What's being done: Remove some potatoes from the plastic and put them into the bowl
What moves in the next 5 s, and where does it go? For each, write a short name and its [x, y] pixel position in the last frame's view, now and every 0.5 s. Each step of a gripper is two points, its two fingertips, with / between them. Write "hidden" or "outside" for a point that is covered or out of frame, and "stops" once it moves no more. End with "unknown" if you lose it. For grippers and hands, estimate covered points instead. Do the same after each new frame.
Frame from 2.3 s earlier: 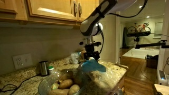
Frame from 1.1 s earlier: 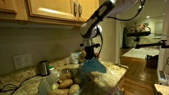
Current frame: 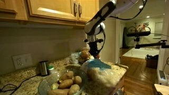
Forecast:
gripper: [96, 60]/[96, 60] [96, 58]/[96, 58] [95, 58]/[97, 58] [92, 57]/[97, 58] [91, 56]/[97, 57] [90, 57]/[96, 57] [91, 58]/[97, 59] [92, 60]/[100, 60] [96, 64]/[105, 64] [95, 66]/[104, 66] [91, 66]/[99, 68]

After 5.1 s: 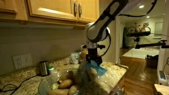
gripper: [90, 66]/[99, 68] [92, 67]/[99, 70] [93, 69]/[102, 71] [93, 67]/[103, 68] [92, 68]/[102, 68] [92, 68]/[101, 69] [91, 69]/[100, 70] [90, 69]/[99, 69] [89, 71]/[98, 72] [88, 72]/[98, 73] [87, 73]/[96, 74]

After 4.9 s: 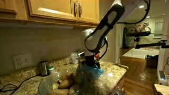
gripper: [87, 72]/[97, 74] [85, 72]/[94, 75] [89, 72]/[97, 74] [90, 71]/[98, 74] [88, 71]/[96, 74] [87, 74]/[94, 76] [88, 74]/[93, 76] [88, 75]/[93, 76] [88, 74]/[94, 75] [87, 70]/[93, 72] [87, 65]/[93, 67]

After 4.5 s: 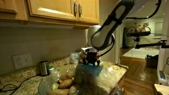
gripper: [87, 70]/[93, 71] [87, 65]/[93, 66] [88, 62]/[94, 64] [86, 58]/[95, 61] [86, 60]/[94, 63] [86, 61]/[94, 65] [85, 64]/[93, 67] [88, 67]/[92, 68] [92, 69]/[97, 70] [94, 70]/[101, 72] [92, 73]/[97, 74]

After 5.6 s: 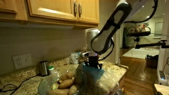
clear and blue plastic bag: [97, 78] [96, 78] [96, 78] [95, 78] [95, 78] [94, 76] [93, 70] [94, 66] [93, 64] [91, 62] [88, 62]
brown potato: [90, 78] [90, 78] [90, 78] [90, 78] [89, 78] [88, 75] [88, 69] [90, 64] [89, 60] [88, 57] [83, 55]
gripper: [90, 73]/[97, 75] [87, 74]/[96, 77] [86, 74]/[96, 77] [88, 77]/[97, 79] [88, 76]/[93, 78] [86, 74]/[91, 75] [86, 67]/[91, 69] [88, 61]/[93, 63] [87, 57]/[92, 59] [86, 54]/[90, 55] [81, 53]/[86, 55]

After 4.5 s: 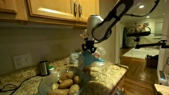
clear and blue plastic bag: [91, 62] [87, 62] [84, 65] [83, 69] [84, 73] [84, 74] [85, 74] [85, 73] [85, 73] [85, 73] [87, 72]
brown potato: [87, 56] [83, 56] [77, 59] [74, 66] [74, 73] [73, 76] [73, 76] [73, 76] [73, 76] [73, 76] [76, 75]
gripper: [86, 54]/[90, 55] [80, 54]/[85, 55] [74, 58]/[80, 59] [71, 65]/[78, 67] [70, 72]/[78, 74] [67, 70]/[80, 73] [70, 66]/[81, 68] [74, 63]/[84, 66] [78, 64]/[84, 66] [80, 65]/[82, 65] [83, 62]/[83, 62]

